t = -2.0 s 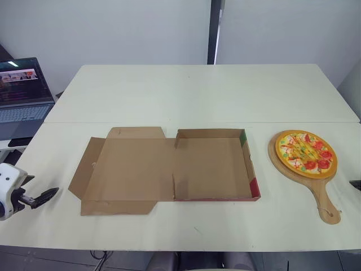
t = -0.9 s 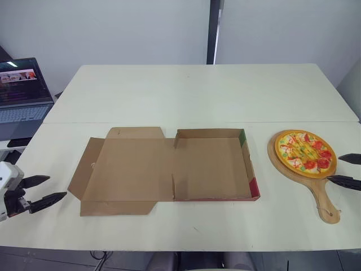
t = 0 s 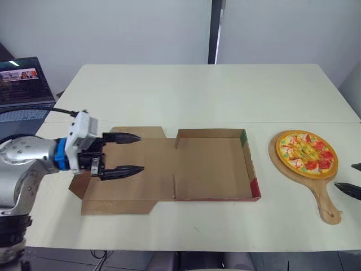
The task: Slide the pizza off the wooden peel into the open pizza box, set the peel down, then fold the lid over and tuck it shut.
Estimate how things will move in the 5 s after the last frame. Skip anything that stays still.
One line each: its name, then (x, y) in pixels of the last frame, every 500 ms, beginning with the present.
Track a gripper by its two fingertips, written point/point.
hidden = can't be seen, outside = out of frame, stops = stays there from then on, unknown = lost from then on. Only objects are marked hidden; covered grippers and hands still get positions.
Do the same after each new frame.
toy pizza: (306, 154) (306, 154) (306, 154) (306, 153) (304, 147) (302, 135) (285, 129) (260, 128) (235, 126) (226, 125) (227, 124)
wooden pizza peel: (305, 171) (305, 171) (305, 171) (304, 170) (304, 163) (301, 151) (288, 143) (266, 139) (244, 134) (236, 131) (238, 129)
left gripper: (142, 139)/(145, 168) (195, 147)/(187, 185) (210, 147)/(202, 187) (203, 140)/(198, 178) (184, 132)/(183, 166) (172, 130)/(173, 162) (162, 131)/(164, 164) (153, 135)/(157, 168) (145, 139)/(149, 173) (144, 139)/(148, 174) (148, 139)/(151, 173)
right gripper: (351, 165)/(333, 183) (343, 183)/(321, 195) (326, 185)/(307, 194) (323, 186)/(313, 192) (322, 184)/(315, 187) (322, 170)/(314, 174) (311, 159)/(304, 164) (294, 148)/(288, 157) (276, 137)/(272, 150) (270, 131)/(267, 144) (272, 127)/(269, 140)

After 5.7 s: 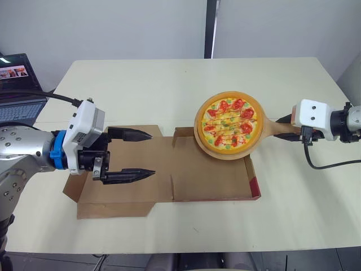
toy pizza: (230, 123) (221, 140) (212, 158) (207, 169) stops
wooden pizza peel: (241, 126) (243, 122) (244, 118) (251, 110) (266, 98) (294, 119) (309, 143) (311, 157) (310, 159) stops
left gripper: (153, 137)/(156, 172) (154, 136)/(157, 171) (156, 135)/(159, 170) (157, 135)/(160, 169) (158, 135)/(161, 169) (169, 131)/(171, 166) (190, 133)/(190, 169) (190, 137)/(190, 170) (155, 140)/(163, 160) (120, 142)/(136, 151) (100, 175)/(109, 183)
right gripper: (275, 122)/(273, 135) (277, 118)/(275, 131) (279, 113)/(277, 127) (287, 107)/(284, 122) (302, 99)/(298, 114) (326, 132)/(317, 142) (334, 161)/(325, 167) (322, 165)/(312, 173) (296, 141)/(286, 159) (270, 117)/(259, 145) (229, 121)/(229, 152)

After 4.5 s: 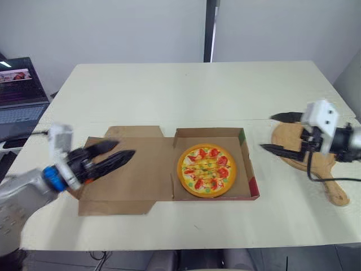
toy pizza: (208, 170) (208, 170) (208, 170) (208, 170) (208, 170) (208, 170) (208, 167) (207, 163) (199, 163) (188, 164) (182, 165)
cardboard pizza box: (165, 169) (165, 169) (165, 169) (166, 167) (166, 167) (165, 164) (163, 152) (164, 141) (170, 138) (177, 137) (180, 137)
left gripper: (120, 142)/(136, 151) (100, 175)/(109, 183) (95, 199)/(97, 219) (98, 187)/(104, 208) (104, 191)/(106, 203) (104, 193)/(104, 198) (105, 172)/(106, 176) (111, 152)/(111, 156) (120, 136)/(120, 139) (131, 116)/(131, 118) (137, 107)/(136, 110)
right gripper: (270, 117)/(259, 145) (229, 121)/(229, 152) (208, 124)/(213, 155) (208, 121)/(213, 152) (207, 122)/(212, 152) (208, 121)/(213, 152) (224, 110)/(222, 133) (242, 114)/(240, 131) (246, 133)/(245, 146) (241, 153)/(239, 159) (240, 142)/(237, 149)

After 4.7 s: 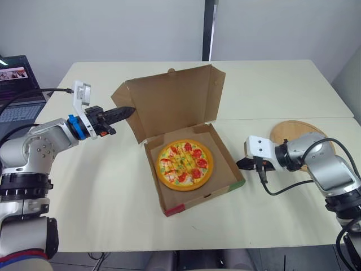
toy pizza: (184, 165) (180, 164) (180, 164) (180, 164) (180, 164) (183, 163) (189, 161) (201, 159) (210, 158) stops
cardboard pizza box: (180, 137) (180, 138) (179, 137) (177, 135) (177, 135) (181, 132) (190, 129) (205, 125) (218, 124) (218, 132) (219, 141)
left gripper: (135, 108)/(135, 110) (138, 107)/(137, 110) (136, 106)/(136, 107) (134, 104)/(134, 107) (135, 104)/(135, 106) (142, 101)/(141, 103) (152, 98)/(151, 100) (168, 94)/(167, 96) (181, 92)/(180, 95) (181, 102)/(181, 104) (182, 112)/(182, 114)
right gripper: (240, 161)/(236, 164) (241, 130)/(237, 139) (227, 94)/(214, 106) (221, 97)/(217, 99) (219, 92)/(211, 99) (222, 90)/(217, 94) (231, 89)/(227, 90) (248, 88)/(245, 89) (261, 89)/(258, 90) (261, 100)/(259, 102) (262, 112)/(259, 113)

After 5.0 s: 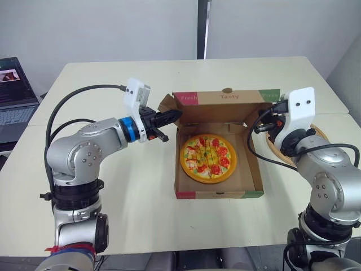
cardboard pizza box: (219, 141) (218, 142) (217, 146) (217, 159) (219, 162) (222, 163) stops
left gripper: (182, 112)/(182, 114) (181, 113)/(180, 115) (179, 117)/(179, 119) (177, 130)/(177, 133) (180, 140)/(180, 142) (183, 143)/(183, 146) (185, 146)/(185, 149) (179, 149)/(179, 152) (173, 153)/(173, 155) (169, 157)/(169, 159) (173, 164)/(173, 166)
right gripper: (262, 112)/(259, 113) (259, 113)/(256, 114) (256, 119)/(253, 120) (252, 142)/(249, 144) (252, 151)/(250, 153) (255, 139)/(254, 141) (258, 126)/(258, 129) (254, 132)/(254, 135) (250, 137)/(250, 140) (246, 143)/(246, 145) (243, 148)/(243, 150)

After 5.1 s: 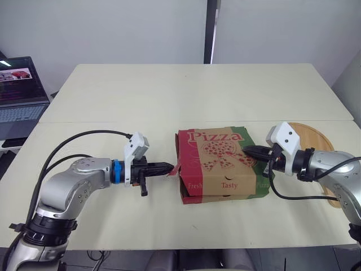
left gripper: (174, 166)/(174, 168) (163, 149)/(162, 151) (184, 153)/(183, 155) (201, 160)/(200, 162) (202, 159)/(201, 161) (204, 157)/(203, 160) (206, 160)/(206, 162) (213, 166)/(212, 168) (215, 172)/(214, 174) (209, 170)/(208, 172) (190, 157)/(189, 159)
right gripper: (242, 148)/(242, 151) (240, 151)/(240, 153) (241, 148)/(241, 151) (264, 159)/(264, 161) (284, 162)/(281, 169) (293, 153)/(284, 167) (272, 155)/(264, 182) (261, 155)/(253, 184) (258, 156)/(251, 185) (254, 152)/(247, 174) (229, 169)/(229, 172)

